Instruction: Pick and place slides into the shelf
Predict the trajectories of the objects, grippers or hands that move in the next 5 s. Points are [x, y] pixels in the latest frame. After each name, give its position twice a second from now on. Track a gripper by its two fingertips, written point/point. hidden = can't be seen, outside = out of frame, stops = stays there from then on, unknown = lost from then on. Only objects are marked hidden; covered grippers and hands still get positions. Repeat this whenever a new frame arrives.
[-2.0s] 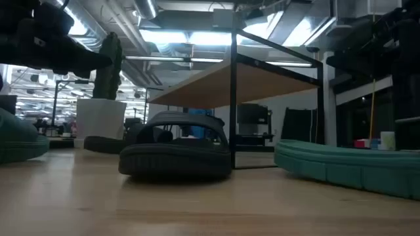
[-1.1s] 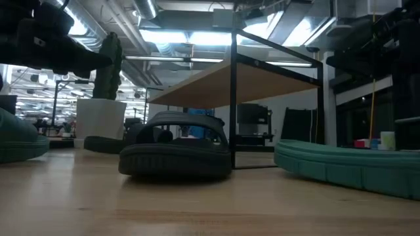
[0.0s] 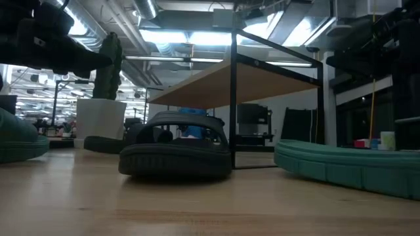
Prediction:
robot's left gripper: [112, 62]/[112, 62] [112, 62]/[112, 62] [112, 62]/[112, 62] [112, 62]/[112, 62] [112, 62]/[112, 62] [112, 59]/[112, 59] [108, 44]/[108, 44] [109, 34]/[109, 34] [111, 38]/[111, 38] stops
robot's right gripper: [326, 62]/[325, 63] [326, 62]/[325, 63] [326, 63]/[325, 63] [326, 63]/[325, 63] [326, 62]/[325, 63] [326, 62]/[325, 63] [328, 57]/[328, 58] [328, 57]/[328, 58] [330, 43]/[330, 43] [336, 41]/[336, 41] [343, 40]/[343, 40]

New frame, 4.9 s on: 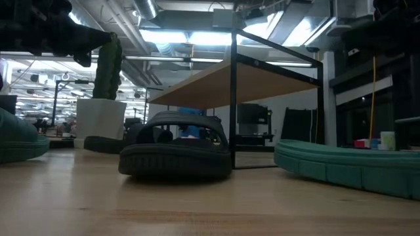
robot's left gripper: [111, 38]/[111, 38] [111, 38]/[111, 38] [109, 35]/[109, 35] [109, 39]/[109, 39] [114, 46]/[111, 42] [113, 63]/[108, 57] [113, 70]/[109, 64] [110, 28]/[103, 17] outside outside outside
robot's right gripper: [342, 38]/[342, 39] [343, 41]/[343, 41] [343, 41]/[343, 41] [343, 41]/[343, 42] [339, 45]/[336, 47] [339, 44]/[331, 51] [335, 47]/[328, 53] stops

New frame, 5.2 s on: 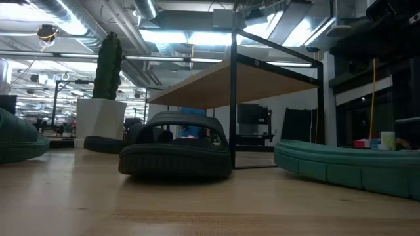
robot's left gripper: outside outside outside outside [6, 21]/outside outside outside outside outside outside outside
robot's right gripper: [336, 46]/[329, 52] [344, 44]/[335, 51] [344, 45]/[335, 52] [345, 52]/[336, 58] stops

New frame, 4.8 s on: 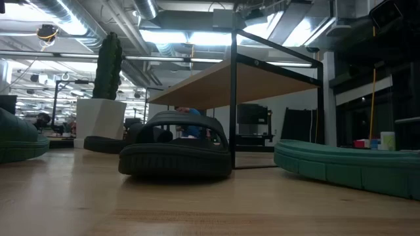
green slide sandal: [14, 139] [14, 139] [14, 139] [14, 139] [14, 139] [15, 139] [16, 138] [17, 137] [23, 123] [37, 89] [76, 52]
robot's left gripper: outside outside outside outside outside outside outside outside outside [33, 59]/[33, 59] outside
robot's right gripper: [346, 53]/[336, 58] [346, 53]/[336, 58] [348, 63]/[339, 68] [348, 63]/[339, 68] [348, 63]/[339, 68] [348, 62]/[339, 68] [348, 62]/[339, 68] [348, 62]/[339, 68] [348, 62]/[339, 68] [347, 59]/[338, 66] [346, 53]/[337, 59]

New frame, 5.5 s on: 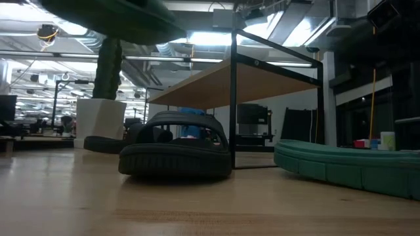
green slide sandal: [115, 14] [144, 29] [173, 43] [186, 55] [185, 64] [177, 73] [174, 75] [171, 77] [169, 79] [167, 85] [167, 86]
robot's left gripper: [141, 7]/[141, 7] [176, 25]/[176, 25] [200, 36]/[200, 36] [202, 49]/[202, 49] [201, 66]/[201, 66] [198, 71]/[198, 71] [197, 73]/[197, 73] [194, 75]/[194, 76] [191, 79]/[191, 79] [190, 81]/[190, 82] [191, 80]/[188, 84]
robot's right gripper: [345, 51]/[336, 57] [345, 48]/[335, 54] [345, 49]/[335, 54] [345, 50]/[335, 54] [345, 49]/[335, 53] [345, 48]/[335, 53] [345, 47]/[335, 52] [344, 43]/[334, 48] [343, 40]/[334, 45] [343, 34]/[333, 40] [343, 34]/[333, 40]

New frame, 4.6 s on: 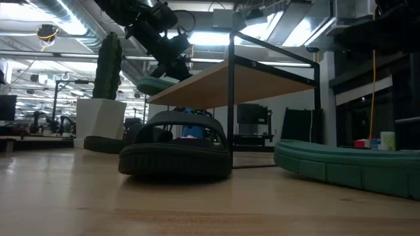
robot's left gripper: [190, 81]/[189, 82] [191, 80]/[188, 84] [191, 81]/[188, 85] [186, 76]/[183, 80] [184, 48]/[182, 51] [191, 29]/[192, 28] [199, 8]/[198, 5] outside [207, 5]/[205, 1] outside outside
robot's right gripper: [343, 34]/[333, 40] [343, 34]/[333, 40] [343, 34]/[333, 40] [343, 34]/[333, 40] [343, 34]/[333, 40] [343, 16]/[334, 23] [337, 16]/[327, 23] outside outside outside outside

